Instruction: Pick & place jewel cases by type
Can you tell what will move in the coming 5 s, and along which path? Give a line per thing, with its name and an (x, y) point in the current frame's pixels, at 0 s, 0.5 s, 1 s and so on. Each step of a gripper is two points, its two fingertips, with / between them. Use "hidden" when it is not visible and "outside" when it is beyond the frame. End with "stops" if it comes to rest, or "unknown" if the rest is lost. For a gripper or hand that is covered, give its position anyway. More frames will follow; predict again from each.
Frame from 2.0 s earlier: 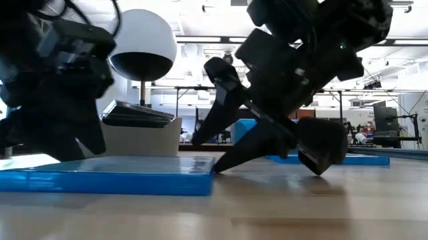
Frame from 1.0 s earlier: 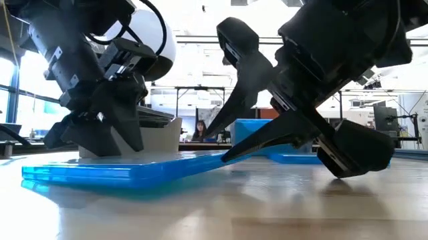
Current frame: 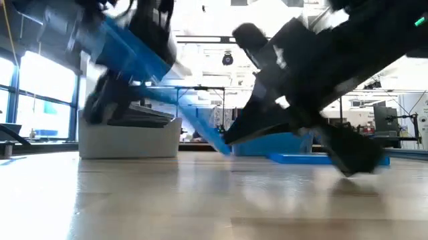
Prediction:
translucent blue jewel case: (155, 85) (171, 86) (162, 124) (173, 132) (216, 98) (266, 43) (261, 81) (258, 109) (250, 121) (251, 127) (251, 127)
clear bin of blue cases: (273, 138) (273, 138) (273, 138) (273, 138) (273, 138) (273, 138) (266, 138) (255, 138) stops
robot's left gripper: (175, 94)/(188, 65) (189, 81)/(199, 50) (174, 111)/(184, 86) (178, 102)/(180, 96) (221, 50)/(222, 48) (261, 17)/(261, 16) (256, 75)/(257, 75) (262, 87)/(263, 88) (264, 80)/(268, 85) (258, 26)/(263, 27) outside
robot's right gripper: (226, 141)/(225, 140) (233, 127)/(233, 127) (234, 128)/(233, 128) (254, 115)/(254, 115) (308, 51)/(308, 51) (330, 26)/(330, 26) (329, 40)/(329, 40) (332, 45)/(332, 45) (333, 45)/(333, 45) (343, 54)/(343, 54) (321, 116)/(321, 116)

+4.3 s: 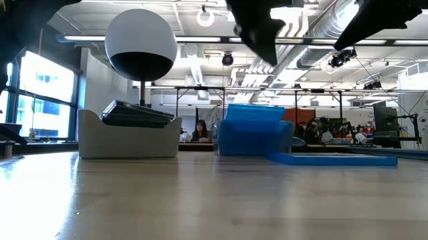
translucent blue jewel case: (331, 159) (330, 159) (328, 159) (328, 160) (310, 168) (312, 182) (302, 180) (292, 179) (298, 177) (304, 175) (309, 173)
robot's left gripper: (269, 55)/(274, 58) outside outside outside (198, 36)/(201, 23) (199, 103)/(204, 91) (193, 123)/(198, 109) (207, 157)/(218, 144) (186, 161)/(201, 139) (245, 114)/(255, 90) (241, 131)/(248, 124)
robot's right gripper: (334, 47)/(334, 47) (334, 79)/(334, 79) (316, 142)/(316, 142) (316, 160)/(316, 160) (293, 186)/(293, 186) (285, 125)/(285, 125) (415, 153)/(415, 153) (406, 174)/(406, 174) (332, 142)/(332, 142) (359, 121)/(359, 121) outside

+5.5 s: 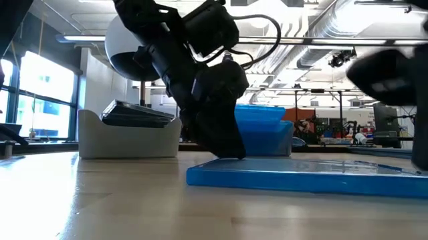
translucent blue jewel case: (311, 175) (304, 173) (303, 172) (301, 171) (302, 169) (321, 132) (341, 101) (364, 92) (276, 63) (259, 87) (259, 108)
robot's left gripper: (236, 153)/(243, 146) (222, 160)/(233, 149) (234, 153)/(250, 139) (241, 148)/(255, 135) (246, 154)/(260, 140) (252, 156)/(266, 135) (264, 128)/(276, 102) (272, 58)/(276, 33) outside outside (165, 12)/(171, 6)
robot's right gripper: outside (404, 184)/(404, 184) (416, 184)/(398, 175) outside/(396, 150) (360, 182)/(335, 159) (318, 147)/(307, 128) (329, 113)/(328, 111) (375, 107)/(372, 104) (283, 69)/(283, 67) (257, 86)/(257, 84) (259, 120)/(257, 116)

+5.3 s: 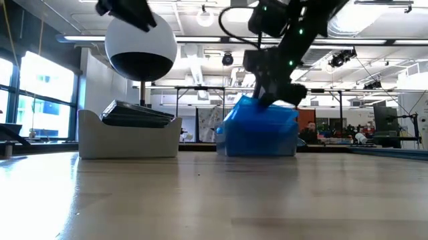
robot's left gripper: (151, 20)/(158, 15) (120, 4)/outside (85, 15)/(82, 5) outside (97, 23)/(86, 15) (96, 53)/(84, 48) stops
robot's right gripper: (256, 113)/(252, 105) (252, 72)/(249, 64) (309, 33)/(306, 34) outside (375, 1)/(360, 10) (372, 37)/(357, 44) (373, 46)/(358, 53) stops

